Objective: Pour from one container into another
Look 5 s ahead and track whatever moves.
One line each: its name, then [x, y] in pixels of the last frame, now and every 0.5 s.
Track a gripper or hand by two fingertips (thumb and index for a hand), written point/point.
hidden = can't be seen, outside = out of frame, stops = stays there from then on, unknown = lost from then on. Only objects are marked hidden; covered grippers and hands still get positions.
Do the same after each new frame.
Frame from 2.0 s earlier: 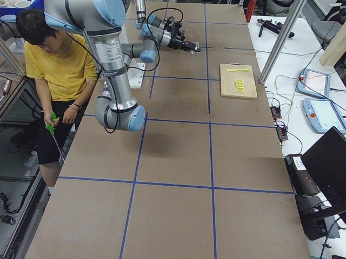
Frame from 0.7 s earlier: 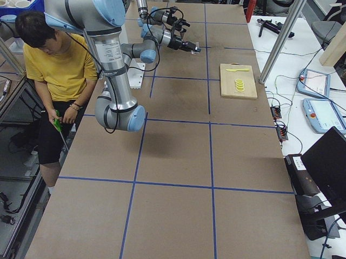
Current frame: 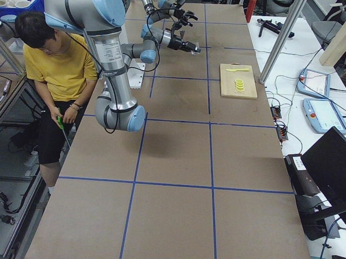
small clear glass cup: [196, 48] [196, 48] [196, 48] [196, 49] [195, 49] [194, 54] [192, 64] [190, 75] [187, 84] [185, 92] [182, 100]
hand on the left: [63, 117]/[60, 126] [61, 118]/[59, 128] [60, 120]/[58, 129] [56, 123]/[56, 129] stops
hand on the right: [63, 118]/[64, 122] [63, 118]/[64, 122] [63, 119]/[64, 122] [62, 120]/[62, 124] [62, 120]/[62, 124] [61, 119]/[62, 123] [61, 116]/[62, 120] [61, 113]/[61, 118] [60, 94]/[60, 94] [59, 70]/[59, 66] [58, 52]/[58, 44]
robot's left gripper: [197, 22]/[192, 28] [208, 14]/[202, 22] [216, 3]/[210, 11] outside outside outside stops
robot's right gripper: [198, 52]/[201, 51] [198, 53]/[201, 52] [198, 53]/[201, 52] [197, 54]/[201, 53] [197, 54]/[201, 53] [197, 54]/[200, 53] [196, 61]/[199, 62] [193, 75]/[195, 79] [190, 89]/[191, 93] [188, 96]/[188, 101] [187, 103]/[186, 108]

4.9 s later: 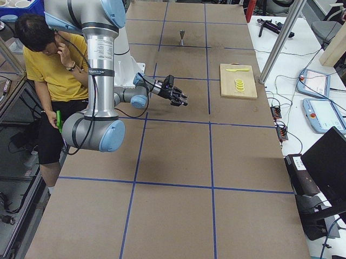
small clear glass cup: [183, 99] [181, 106] [179, 113] [178, 117] [178, 117] [178, 117] [178, 117] [178, 117] [178, 117] [178, 117] hidden
robot's right gripper: [187, 101]/[187, 106] [184, 110]/[184, 116] [183, 118]/[183, 124] [182, 119]/[182, 125] [182, 115]/[181, 124] [181, 113]/[181, 123] [182, 112]/[182, 122] [182, 111]/[182, 120] [183, 102]/[184, 113] [193, 102]/[194, 113] [201, 118]/[203, 129]

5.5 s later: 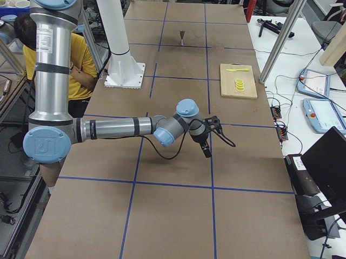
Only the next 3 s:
hand on the right: outside outside outside [56, 87]/[50, 90] [60, 113]/[59, 116] stops
robot's right gripper: [204, 141]/[209, 155] [198, 165]/[200, 183] [186, 173]/[187, 193] [183, 176]/[183, 196] [183, 173]/[184, 193] [183, 170]/[184, 189] [183, 167]/[185, 186]

